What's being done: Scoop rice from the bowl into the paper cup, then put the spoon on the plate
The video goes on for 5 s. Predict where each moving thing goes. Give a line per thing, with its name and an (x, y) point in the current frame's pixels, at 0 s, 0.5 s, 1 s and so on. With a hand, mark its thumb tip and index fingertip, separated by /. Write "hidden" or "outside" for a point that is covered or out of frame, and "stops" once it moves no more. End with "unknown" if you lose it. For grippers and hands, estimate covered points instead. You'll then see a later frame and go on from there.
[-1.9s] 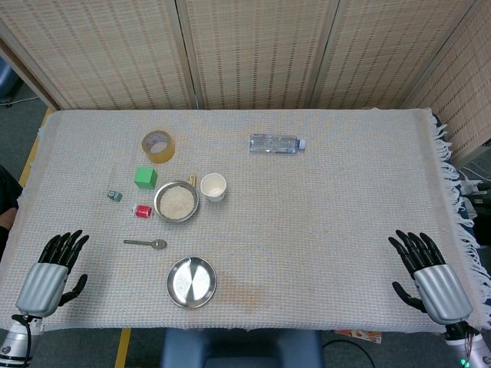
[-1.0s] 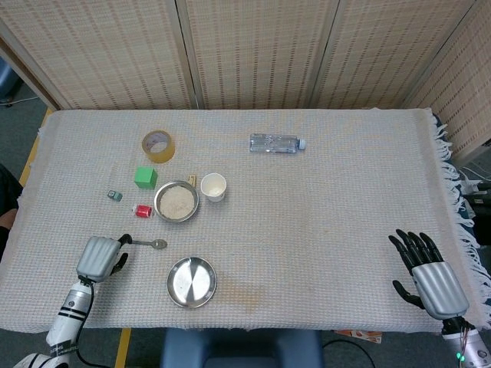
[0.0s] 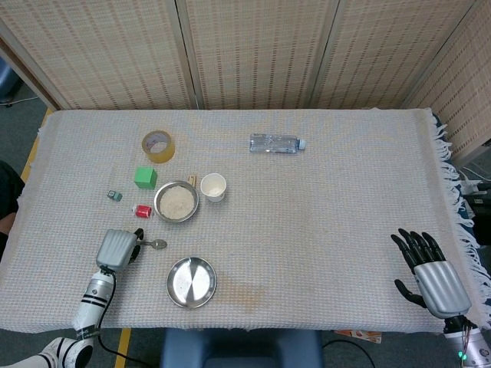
small metal spoon: (147, 243) (147, 243) (146, 244) (144, 244) (138, 240) (134, 221) (137, 198) (151, 197) (156, 195) (158, 197) (159, 200)
left robot hand: (139, 245)/(141, 238) (136, 245)/(138, 239) (135, 245)/(136, 240) (133, 244)/(135, 240) (127, 241)/(128, 236) (121, 222)/(122, 217) (126, 199)/(128, 193) (143, 197)/(145, 191) (148, 196)/(151, 190) (151, 196)/(154, 191) (152, 198)/(156, 193)
right robot hand: (396, 280)/(391, 235) (395, 280)/(391, 235) (395, 281)/(390, 236) (395, 281)/(390, 236) (393, 282)/(387, 238) (393, 284)/(387, 238) (394, 284)/(387, 239) (394, 284)/(387, 239) (392, 288)/(385, 243) (391, 291)/(384, 245) (391, 293)/(382, 247)

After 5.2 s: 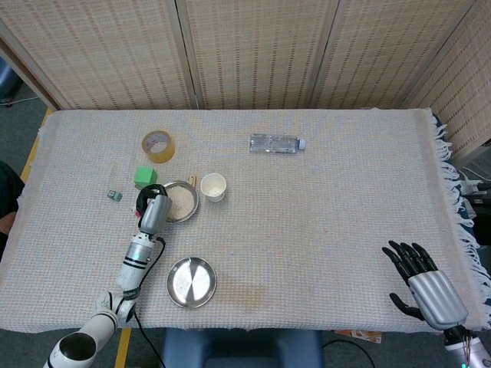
small metal spoon: (159, 201) (160, 203) (157, 200) (155, 198) (154, 198) (154, 197) (157, 195) (163, 190) (179, 185) (191, 183) (197, 184)
left robot hand: (153, 199)/(157, 194) (153, 202)/(158, 196) (152, 199)/(156, 193) (147, 198)/(151, 192) (145, 197)/(147, 191) (143, 196)/(145, 190) (145, 194)/(147, 189) (150, 190)/(153, 185) (166, 185)/(168, 180) (180, 183)/(183, 177) (189, 183)/(193, 176)

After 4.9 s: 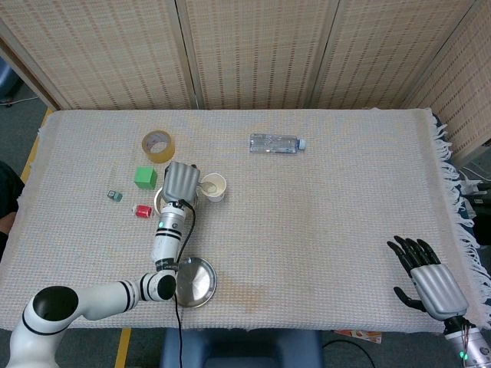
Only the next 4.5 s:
small metal spoon: (196, 184) (199, 182) (200, 183) (197, 181) (196, 178) (189, 214) (177, 281) (187, 283) (191, 282) (191, 282)
left robot hand: (189, 183)/(192, 176) (192, 181)/(196, 175) (195, 183)/(201, 178) (193, 181)/(199, 175) (189, 178)/(195, 172) (172, 211)/(177, 199) (165, 280)/(170, 268) (175, 279)/(182, 270) (180, 282)/(191, 266) (149, 278)/(155, 242)
right robot hand: (395, 287)/(387, 242) (394, 290)/(387, 244) (393, 292)/(385, 246) (393, 293)/(385, 247) (394, 294)/(384, 248) (393, 297)/(383, 251) (389, 302)/(378, 256) (390, 301)/(379, 255) (390, 301)/(380, 255) (390, 296)/(383, 250)

